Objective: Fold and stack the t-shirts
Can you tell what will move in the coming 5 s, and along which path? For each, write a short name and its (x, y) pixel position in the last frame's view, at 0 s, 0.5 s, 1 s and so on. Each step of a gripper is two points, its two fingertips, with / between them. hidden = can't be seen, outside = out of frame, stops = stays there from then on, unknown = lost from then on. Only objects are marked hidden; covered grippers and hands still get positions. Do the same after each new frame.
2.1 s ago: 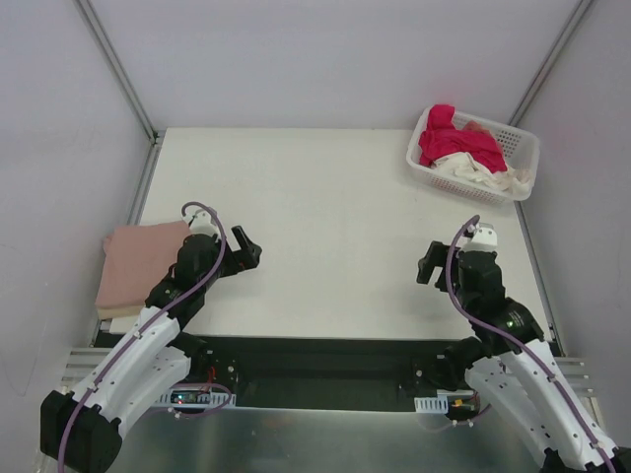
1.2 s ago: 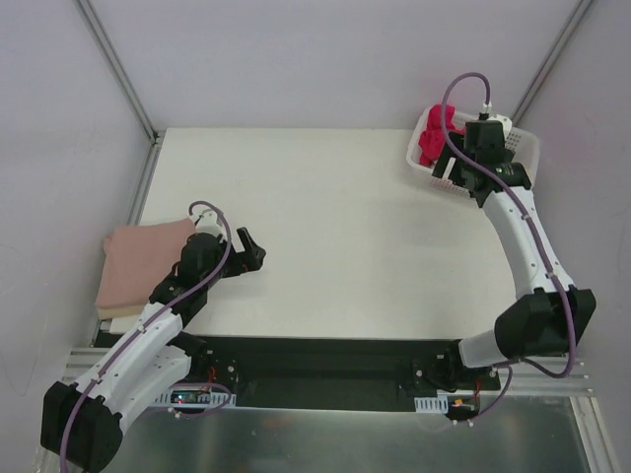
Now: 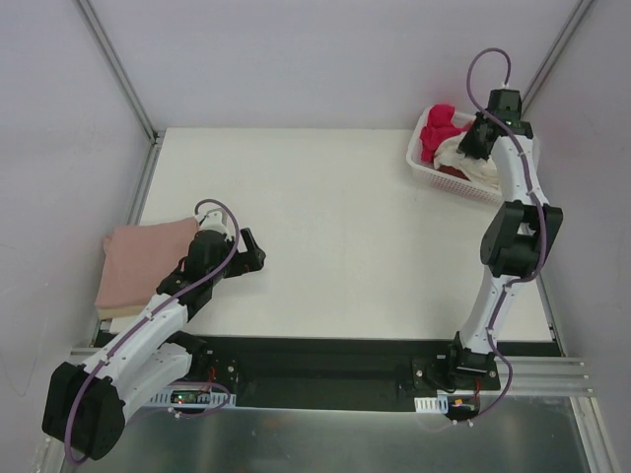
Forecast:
cream white t-shirt: (477, 165) (460, 114) (370, 175) (340, 221) (358, 241) (358, 241) (356, 242) (348, 245) (353, 239) (368, 237) (409, 283)
robot's left gripper: (233, 258)/(263, 252) (233, 256)/(263, 250) (232, 256)/(262, 250) (225, 257)/(256, 249) (236, 253)/(266, 241) (256, 234)/(283, 223) (266, 237)/(267, 237) (266, 261)/(266, 261) (264, 244)/(265, 244) (206, 205)/(207, 205) (165, 193)/(165, 193)
robot's right gripper: (462, 151)/(462, 151) (500, 60)/(501, 61) (378, 107)/(379, 107) (418, 196)/(450, 210) (431, 220)/(466, 230) (442, 227)/(475, 241) (435, 224)/(463, 241) (427, 228)/(448, 245) (432, 216)/(432, 216) (533, 186)/(533, 186) (610, 206)/(610, 206)

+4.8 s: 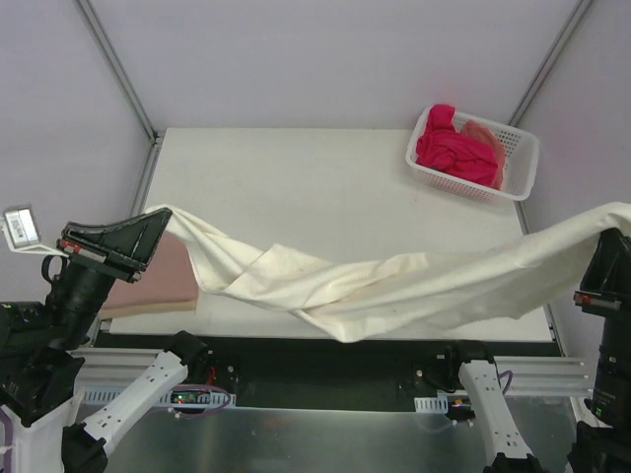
cream white t-shirt: (396, 281) (410, 279) (382, 266) (384, 261) (416, 284) (400, 272) (388, 264) (388, 263) (381, 253) (367, 239) (369, 231)
robot's left gripper: (168, 205)/(168, 205) (211, 201)/(212, 201) (220, 228)/(221, 227) (170, 211)/(171, 211) (156, 218)/(156, 218) (199, 243)/(228, 220) (204, 249)/(232, 227) (213, 268)/(241, 248) (216, 269)/(243, 248) (219, 272)/(247, 252) (228, 252)/(243, 242)
robot's right gripper: (615, 221)/(615, 221) (515, 165)/(515, 165) (479, 197)/(479, 197) (557, 181)/(557, 181) outside (472, 159)/(510, 167) (434, 227)/(469, 239) (377, 301)/(410, 303) (389, 262)/(420, 269) (389, 229)/(420, 231) (367, 269)/(401, 263)

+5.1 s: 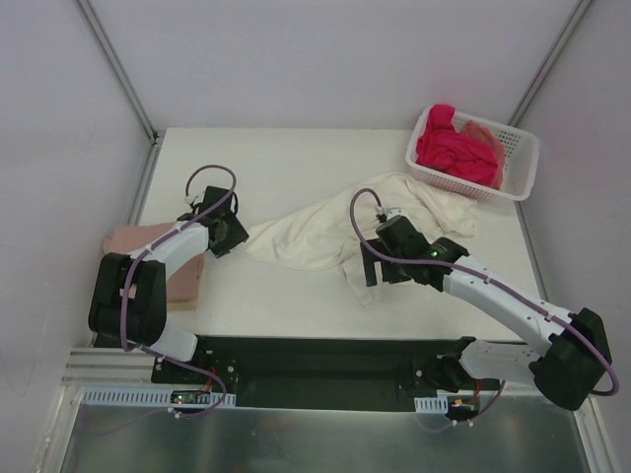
cream white t-shirt: (370, 231) (369, 232) (369, 234) (367, 237) (366, 238) (366, 238) (339, 241) (351, 261) (350, 292) (329, 276) (328, 265)
robot's left gripper: (230, 249)/(243, 240) (236, 250)/(242, 245) (237, 254)/(238, 254) (233, 260)/(233, 260) (232, 262)/(233, 262) (231, 264)/(231, 263) (214, 200)/(214, 200) (125, 170)/(125, 170) (120, 172)/(120, 172) (204, 160)/(204, 160) (214, 177)/(215, 176)
robot's right gripper: (368, 277)/(402, 270) (372, 291)/(407, 283) (363, 297)/(397, 287) (343, 307)/(373, 299) (355, 313)/(370, 309) (368, 309)/(368, 309) (427, 227)/(427, 227) (575, 207)/(575, 207) (611, 163)/(611, 163) (426, 121)/(426, 121) (391, 157)/(391, 157)

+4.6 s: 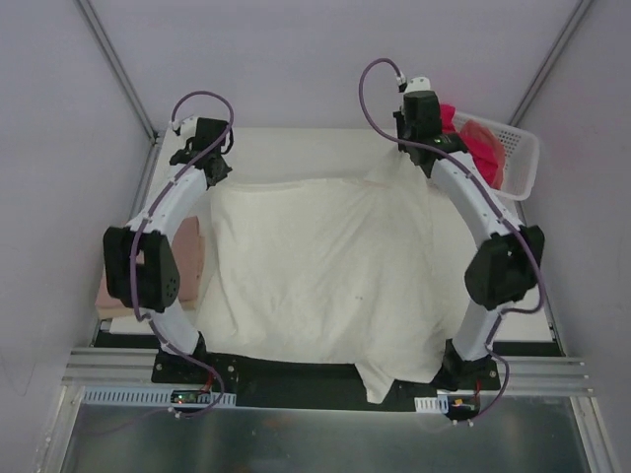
cream white t-shirt: (327, 270) (329, 263) (330, 256) (328, 253) (324, 243) (331, 254) (339, 297) (322, 280) (327, 271) stops
robot's left gripper: (212, 175)/(213, 175) (214, 171)/(215, 171) (216, 170)/(216, 169) (217, 171)/(217, 170) (191, 154)/(191, 154) (96, 198)/(96, 199) (121, 137)/(122, 137) (193, 183)/(223, 170) (197, 184)/(228, 167) (229, 254)/(260, 242) (230, 260)/(260, 248)
robot's right gripper: (409, 136)/(409, 136) (389, 153)/(389, 153) (385, 144)/(385, 144) (387, 148)/(387, 148) (426, 126)/(426, 126) (611, 189)/(611, 189) (555, 139)/(555, 139) (389, 151)/(406, 151) (374, 171)/(406, 170) (356, 186)/(385, 190) (354, 190)/(375, 197)

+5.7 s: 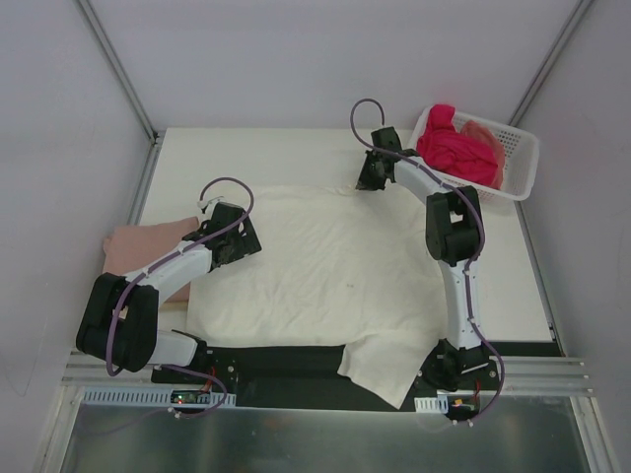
cream white t-shirt: (327, 271) (327, 269) (327, 268) (327, 268) (328, 252) (328, 233) stops
robot's left gripper: (223, 258)/(254, 246) (223, 257)/(254, 246) (225, 250)/(256, 239) (232, 234)/(262, 222) (238, 221)/(266, 208) (237, 194)/(262, 178) (243, 194)/(274, 181) (226, 280)/(253, 264) (226, 288)/(253, 270) (208, 308)/(236, 286) (198, 313)/(212, 298)
robot's right gripper: (358, 187)/(359, 188) (338, 150)/(347, 153) (336, 166)/(363, 169) (362, 202)/(392, 204) (365, 199)/(394, 201) (358, 171)/(384, 175) (342, 170)/(371, 167) (356, 263)/(386, 260) (366, 266)/(397, 267) (378, 262)/(409, 265) (378, 250)/(409, 251)

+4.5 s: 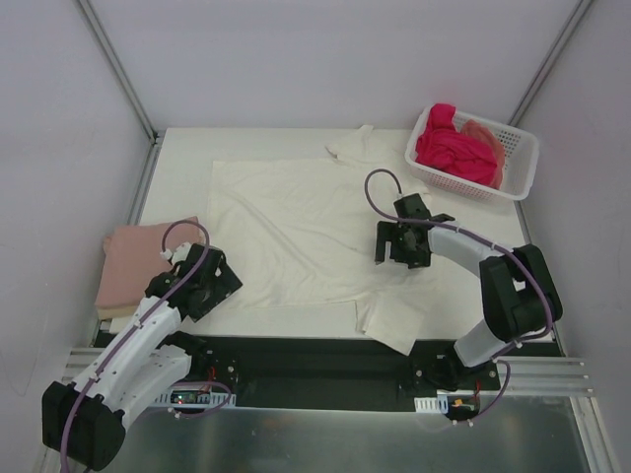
cream white t-shirt: (331, 236) (331, 236) (331, 236) (331, 236) (331, 236) (331, 236) (330, 240) (330, 241) (329, 238) (327, 228) (326, 220)
robot's left gripper: (208, 308)/(236, 286) (198, 313)/(212, 298) (207, 306)/(209, 304) (208, 304)/(209, 304) (209, 303)/(209, 302) (209, 301)/(209, 301) (205, 300)/(205, 300) (198, 305)/(198, 304) (199, 296)/(199, 295) (203, 262)/(204, 262) (204, 241)/(204, 240)
robot's right gripper: (378, 262)/(409, 265) (378, 250)/(409, 251) (387, 279)/(418, 279) (376, 327)/(408, 317) (380, 345)/(407, 336) (395, 340)/(395, 340) (398, 354)/(398, 354) (407, 353)/(407, 353) (404, 324)/(404, 324) (409, 265)/(409, 265) (399, 224)/(399, 224)

